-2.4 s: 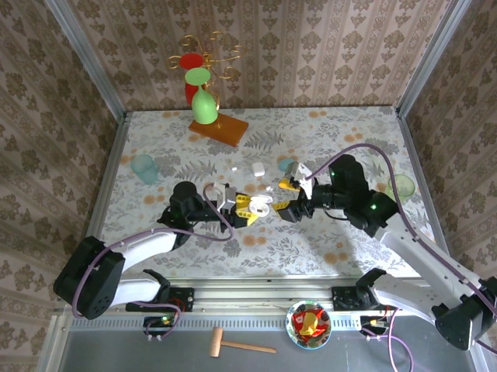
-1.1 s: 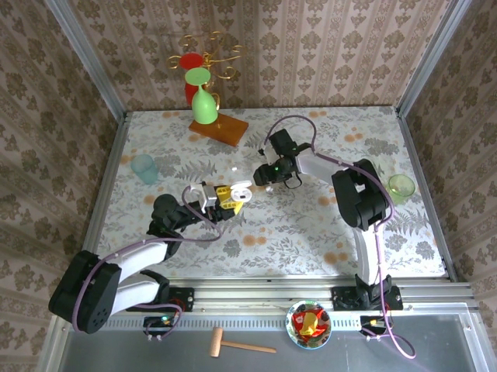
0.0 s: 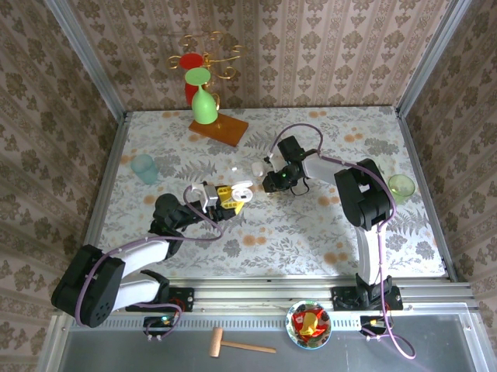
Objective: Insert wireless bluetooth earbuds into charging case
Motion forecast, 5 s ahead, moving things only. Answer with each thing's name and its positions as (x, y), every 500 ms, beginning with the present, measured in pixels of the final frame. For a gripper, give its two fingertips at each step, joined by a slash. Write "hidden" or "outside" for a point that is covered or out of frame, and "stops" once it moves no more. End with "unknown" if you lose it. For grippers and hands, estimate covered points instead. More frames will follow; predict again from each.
white oval charging case: (242, 192) (243, 192) (243, 191) (243, 191) (243, 191) (243, 191) (243, 191) (244, 191) (246, 190) (250, 188) (254, 188)
robot's left gripper: (239, 192)/(242, 200) (240, 192)/(243, 200) (240, 192)/(244, 200) (240, 192)/(244, 200) (240, 192)/(243, 200) (240, 192)/(244, 200) (241, 192)/(244, 199) (241, 191)/(244, 199) (243, 192)/(246, 199) (248, 190)/(252, 197) (252, 187)/(256, 194)
robot's right gripper: (263, 186)/(266, 186) (269, 188)/(270, 187) (287, 193)/(290, 193) (286, 196)/(294, 199) (284, 191)/(294, 193) (285, 197)/(291, 198) (286, 199)/(288, 200) (286, 200)/(288, 200) (294, 192)/(297, 193) (296, 188)/(298, 188) (263, 182)/(266, 183)

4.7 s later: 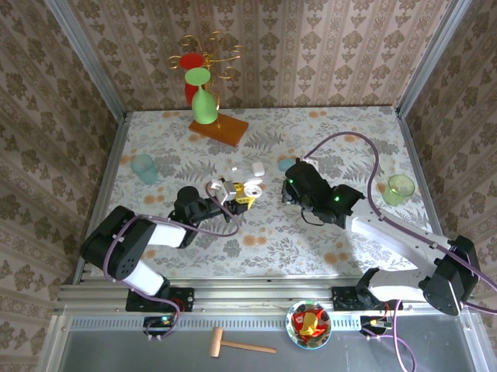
white oval charging case: (253, 188) (255, 188) hidden hidden hidden hidden (238, 178) (222, 174) stops
robot's left gripper: (250, 189)/(254, 196) (254, 186)/(258, 194) (255, 187)/(259, 195) (254, 186)/(258, 193) (254, 186)/(258, 193) (254, 185)/(257, 192) (231, 176)/(236, 183) (217, 173)/(222, 179) (221, 178)/(226, 184) stops
robot's right gripper: (283, 183)/(285, 183) (257, 183)/(260, 183) (252, 181)/(254, 181) (251, 181)/(253, 181) (249, 182)/(252, 182) (244, 182)/(257, 183) (268, 164)/(281, 167) (244, 172)/(258, 170) (235, 180)/(245, 169) (231, 178)/(241, 165) (231, 172)/(241, 160)

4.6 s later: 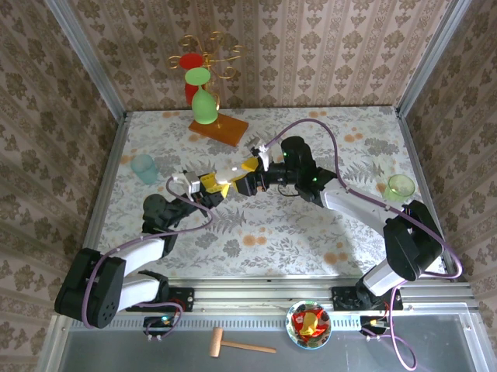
white oval charging case: (224, 177) (225, 177) (225, 177) (213, 167) (203, 167) stops
white earbud: hidden hidden (222, 181) (210, 172) (201, 172) stops
robot's left gripper: (223, 177)/(227, 183) (224, 179)/(228, 185) (225, 180)/(229, 187) (210, 170)/(215, 175) (199, 170)/(205, 175) stops
robot's right gripper: (231, 177)/(240, 165) (231, 170)/(241, 158) (229, 166)/(240, 155) (237, 159)/(250, 150) (234, 153)/(245, 153) (224, 161)/(234, 159) (226, 166)/(235, 163) (229, 165)/(234, 163) (243, 190)/(248, 188) (265, 215)/(271, 212) (269, 209)/(285, 207)

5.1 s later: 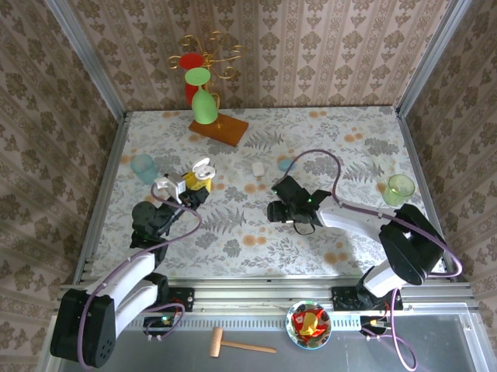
white oval charging case: (204, 169) (205, 169) (205, 169) (206, 170) (206, 170) (207, 170) (214, 173) (220, 177) (226, 179) (228, 179) (231, 178)
white earbud: (202, 174) (202, 175) (203, 175) (203, 175) (203, 175) (205, 176) (211, 178) (218, 181) (223, 183) stops
robot's left gripper: (202, 173)/(208, 178) (204, 174)/(210, 179) (203, 174)/(210, 179) (203, 174)/(209, 178) (202, 174)/(209, 178) (203, 174)/(209, 179) (203, 174)/(209, 179) (211, 177)/(217, 182) (226, 183)/(231, 188) (230, 182)/(235, 187) (230, 182)/(236, 187)
robot's right gripper: (270, 210)/(283, 212) (265, 210)/(274, 212) (262, 212)/(270, 215) (251, 206)/(258, 207) (251, 208)/(259, 207) (255, 210)/(260, 209) (255, 211)/(259, 210) (261, 199)/(264, 198) (247, 175)/(250, 173) (238, 172)/(240, 170) (235, 173)/(237, 171)

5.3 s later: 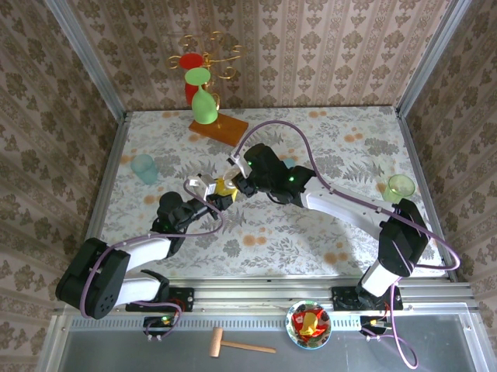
white oval charging case: (232, 178) (233, 177) (237, 181) (241, 182) (243, 178) (253, 175) (263, 172) (273, 183) (281, 192) stops
robot's left gripper: (230, 182)/(236, 187) (231, 179)/(236, 185) (235, 184)/(240, 191) (237, 183)/(241, 191) (239, 176)/(243, 183) (239, 173)/(244, 181) (228, 182)/(246, 205) (229, 196)/(245, 219) (198, 175)/(224, 190) (160, 184)/(187, 188) (150, 175)/(177, 175)
robot's right gripper: (232, 176)/(236, 173) (232, 177)/(241, 171) (241, 162)/(257, 156) (238, 170)/(256, 166) (243, 169)/(249, 177) (245, 168)/(245, 173) (267, 163)/(268, 167) (280, 183)/(283, 186) (292, 170)/(311, 179) (337, 174)/(365, 178) (334, 172)/(360, 175)

